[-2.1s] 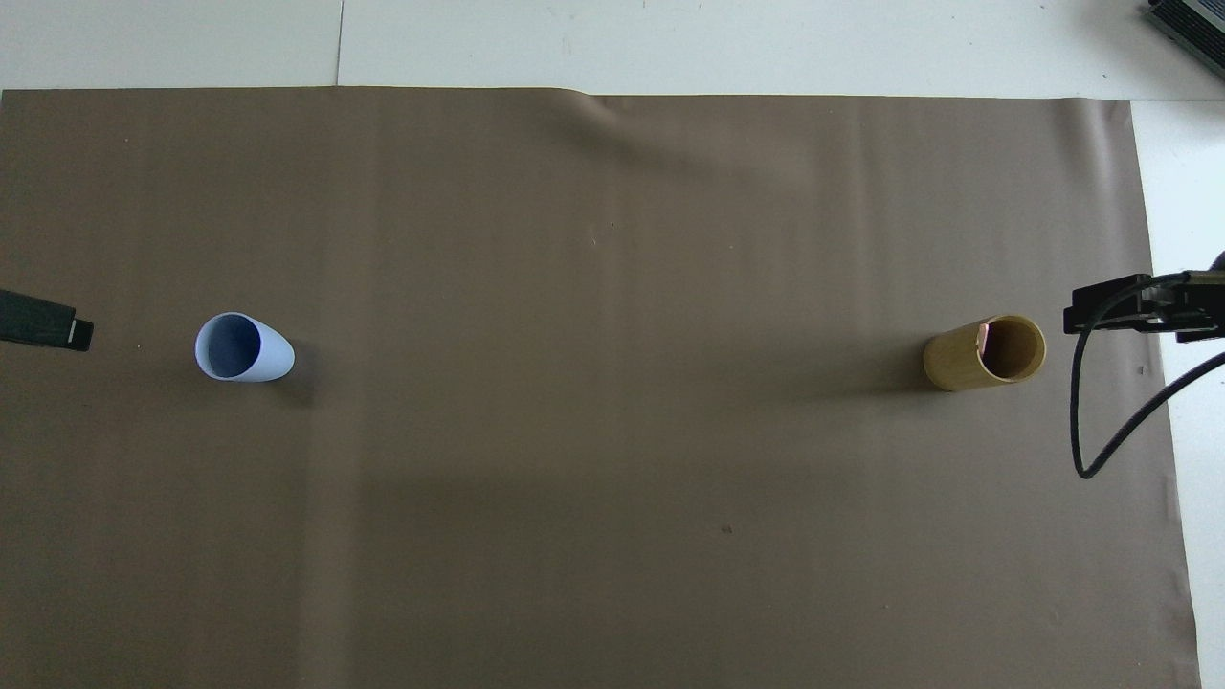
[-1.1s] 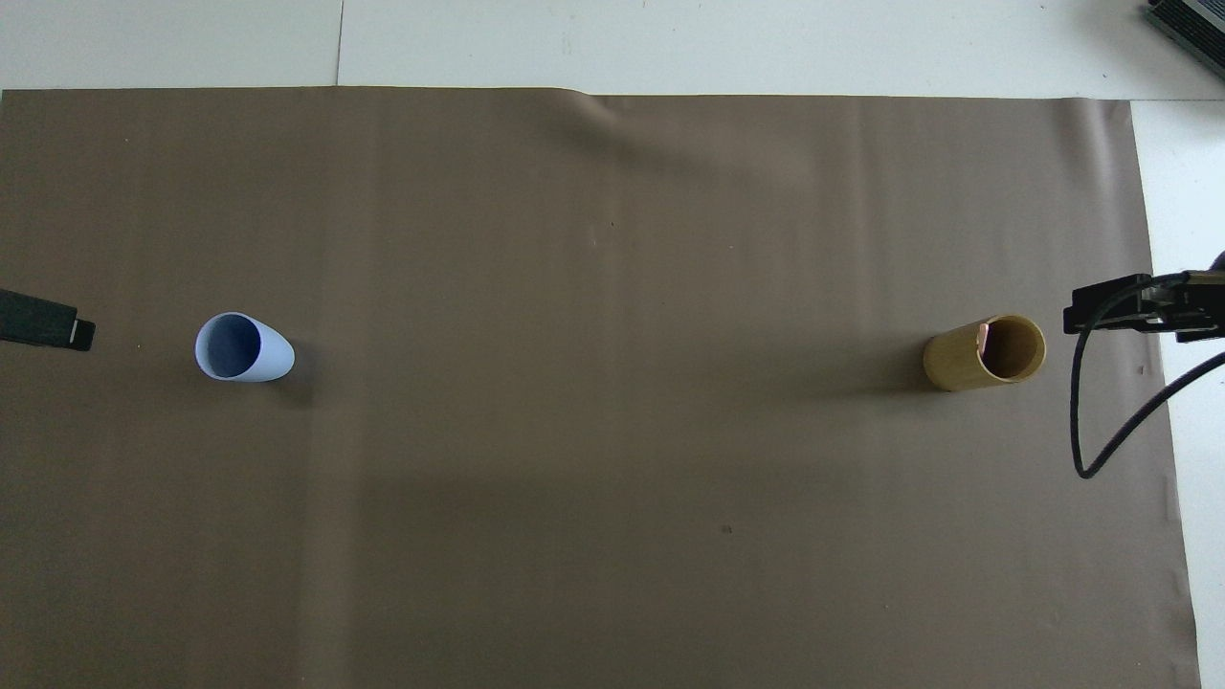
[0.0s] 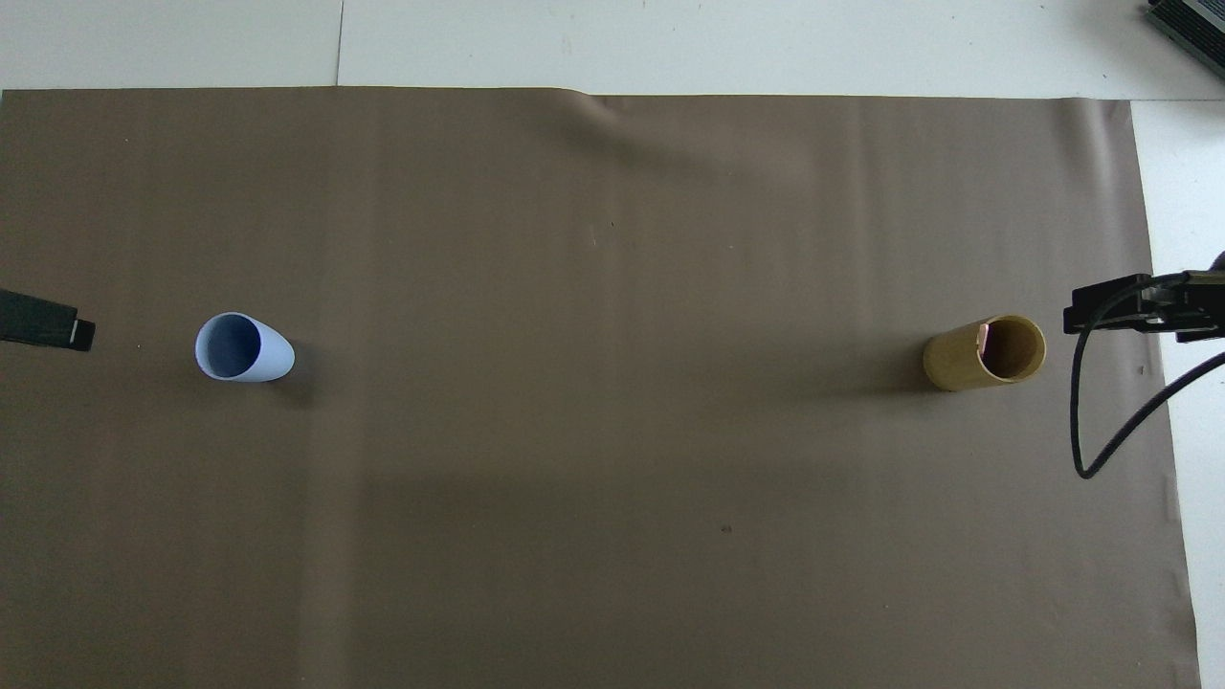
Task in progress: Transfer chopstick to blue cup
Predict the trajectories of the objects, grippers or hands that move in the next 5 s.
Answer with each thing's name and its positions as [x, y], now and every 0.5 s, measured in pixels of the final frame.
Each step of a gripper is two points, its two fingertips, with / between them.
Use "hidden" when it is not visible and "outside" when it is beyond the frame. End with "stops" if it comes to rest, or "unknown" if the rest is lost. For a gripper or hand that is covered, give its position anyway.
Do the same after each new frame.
robot's left gripper: [77, 331]/outside [77, 331]/outside [73, 330]/outside [73, 330]/outside [73, 330]/outside [73, 330]/outside [81, 331]/outside [71, 327]/outside [64, 322]/outside [144, 300]/[51, 296] [183, 316]/[103, 312]

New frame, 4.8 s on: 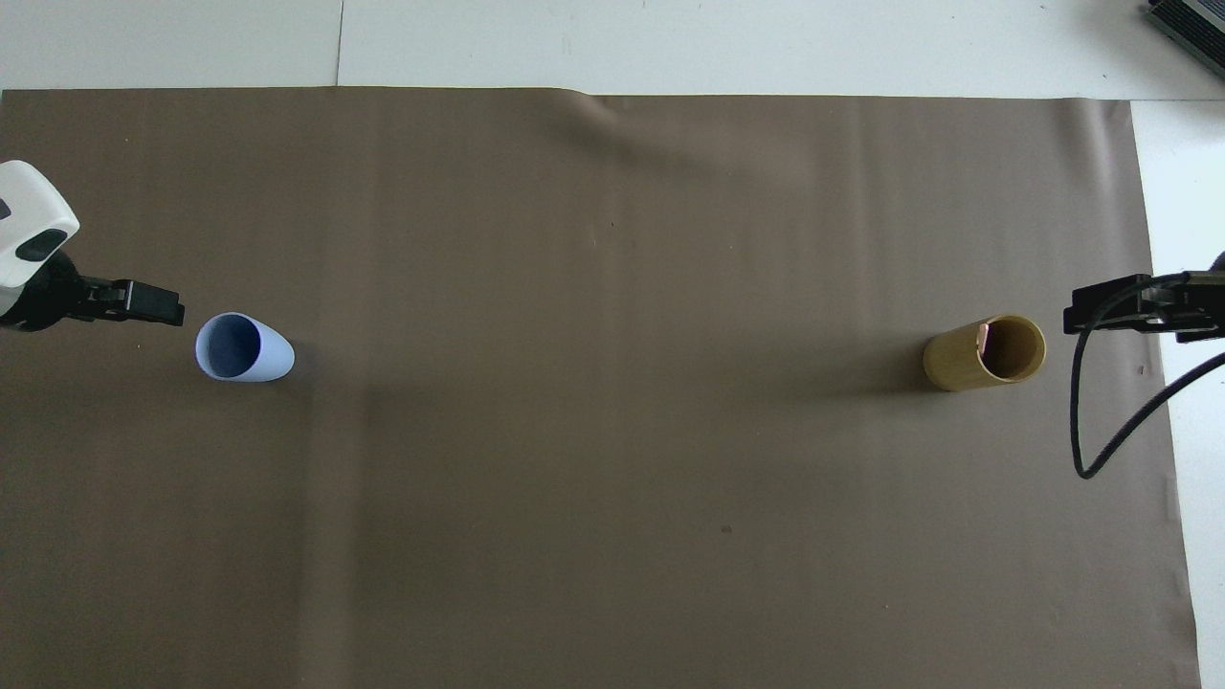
blue cup: [245, 348] [245, 348] [245, 348] [253, 347] [281, 332] [393, 328] [554, 367] [627, 407] stops
robot's left gripper: [170, 310]/[86, 306] [209, 323]/[134, 320] [230, 346]/[194, 345] [220, 345]/[216, 345] [240, 325]/[236, 324] [356, 324]/[353, 324] [528, 363]/[524, 363] [595, 406]/[591, 406] [602, 409]/[599, 409] [612, 406]/[587, 407] [589, 388]/[509, 389]

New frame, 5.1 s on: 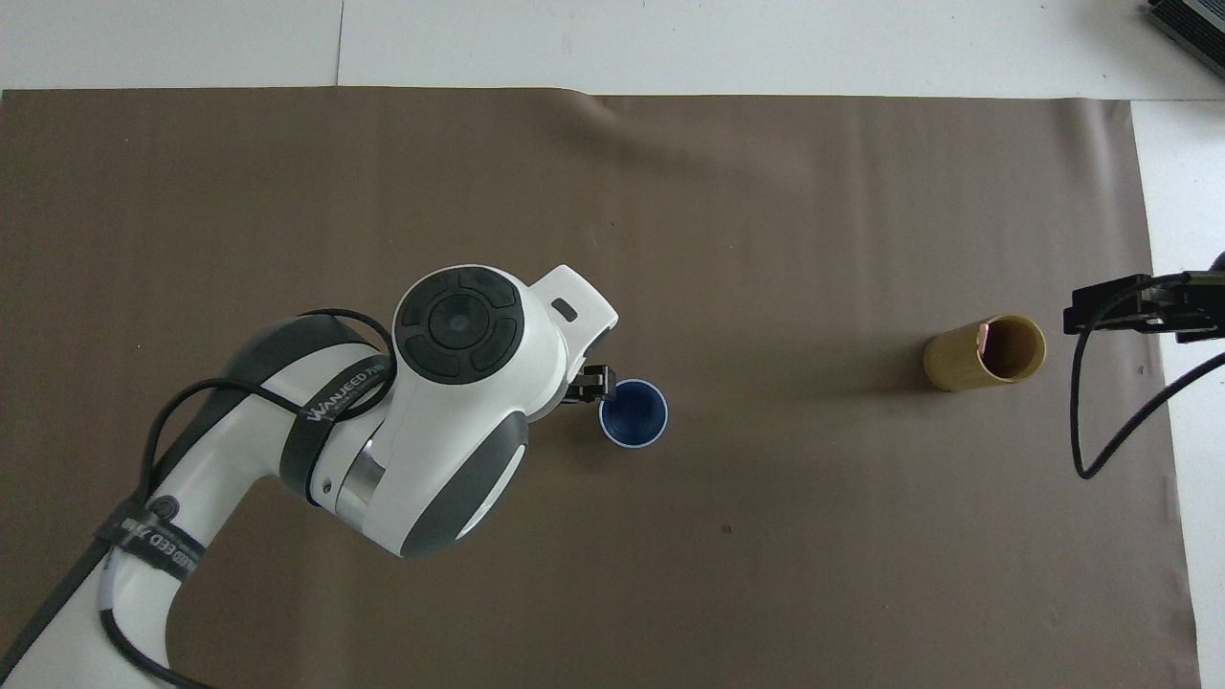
tan cylindrical holder: [984, 354] [984, 354] [984, 354] [984, 354] [984, 354] [984, 354] [983, 348] [982, 323] stops
pink chopstick: [980, 341] [980, 341] [980, 341] [980, 341] [980, 341] [980, 341] [979, 337] [977, 323] [985, 323] [1008, 321] [1061, 331]
robot's left gripper: [578, 388]/[496, 389] [392, 334]/[302, 326] [217, 302]/[110, 291] [140, 290]/[29, 277] [131, 305]/[21, 294] [133, 319]/[23, 307] stops
robot's right gripper: [1178, 328]/[1071, 320] [1105, 322]/[1012, 301] [1029, 312]/[967, 259] [1024, 337]/[984, 266] [1005, 363]/[971, 292] [981, 355]/[962, 312] [977, 349]/[964, 321] [975, 343]/[971, 334] [981, 349]/[978, 342] [1016, 349]/[1012, 341] [1069, 372]/[1064, 363]

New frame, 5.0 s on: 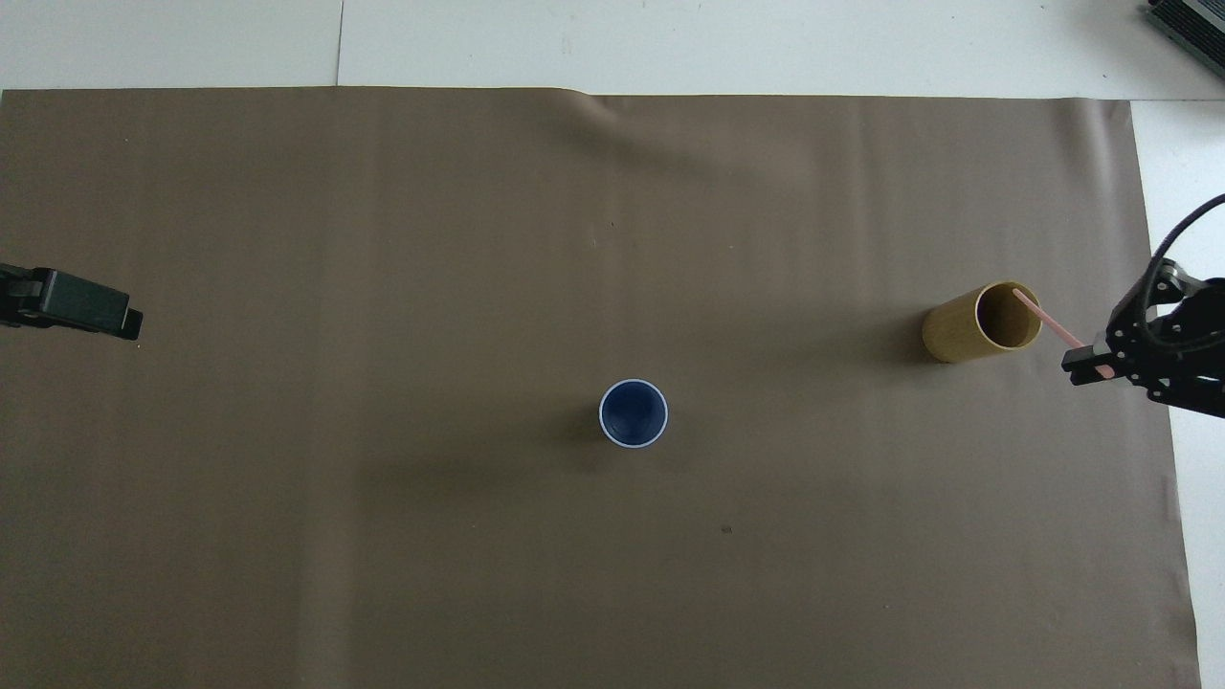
pink chopstick: [1062, 331] [993, 344] [839, 357] [725, 381] [644, 410] [635, 416] [630, 421] [630, 441] [630, 452] stops
robot's right gripper: [1069, 371]/[1064, 363] [1006, 392]/[1000, 384] [835, 391]/[829, 382] [686, 410]/[680, 401] [629, 443]/[625, 433] [622, 444]/[618, 435] [608, 430]/[603, 421] [654, 446]/[615, 376] [800, 359]/[722, 311] [967, 301]/[862, 276] [1179, 300]/[1059, 271]

